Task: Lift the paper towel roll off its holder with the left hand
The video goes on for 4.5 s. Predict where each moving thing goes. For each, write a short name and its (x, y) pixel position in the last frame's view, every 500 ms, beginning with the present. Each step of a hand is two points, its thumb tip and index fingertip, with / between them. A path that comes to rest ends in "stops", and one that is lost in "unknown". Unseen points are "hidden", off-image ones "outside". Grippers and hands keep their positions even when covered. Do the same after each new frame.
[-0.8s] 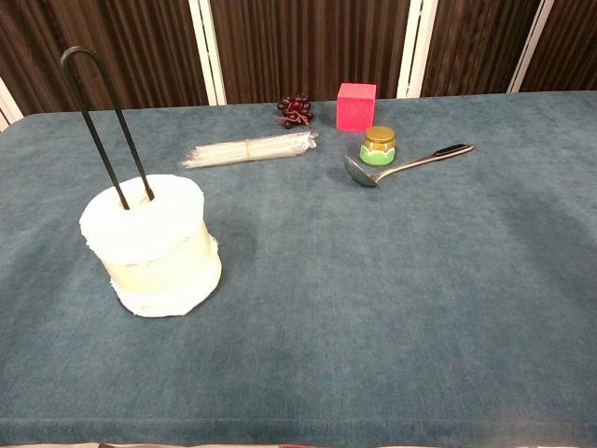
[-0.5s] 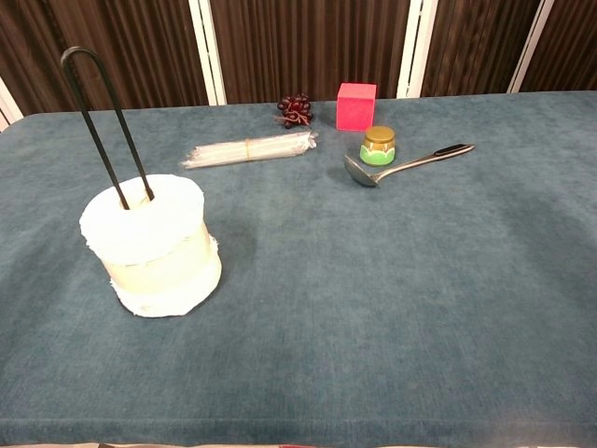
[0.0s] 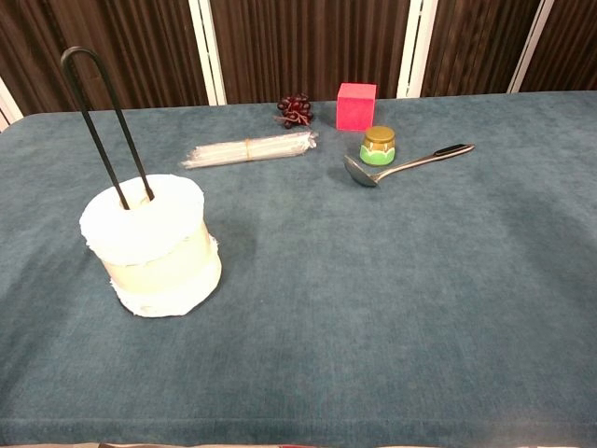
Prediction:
white paper towel roll: (154, 245) (158, 243) (167, 242) (172, 235) (141, 165) (82, 42) (27, 51) (4, 129) (8, 215) (6, 240)
black wire towel holder: (136, 201) (139, 199) (148, 198) (159, 199) (158, 196) (148, 188) (153, 187) stops
left robot hand: outside (121, 253)/(131, 176) (132, 249)/(141, 175) (138, 233)/(149, 169) (96, 149)/(114, 102) outside outside outside outside outside

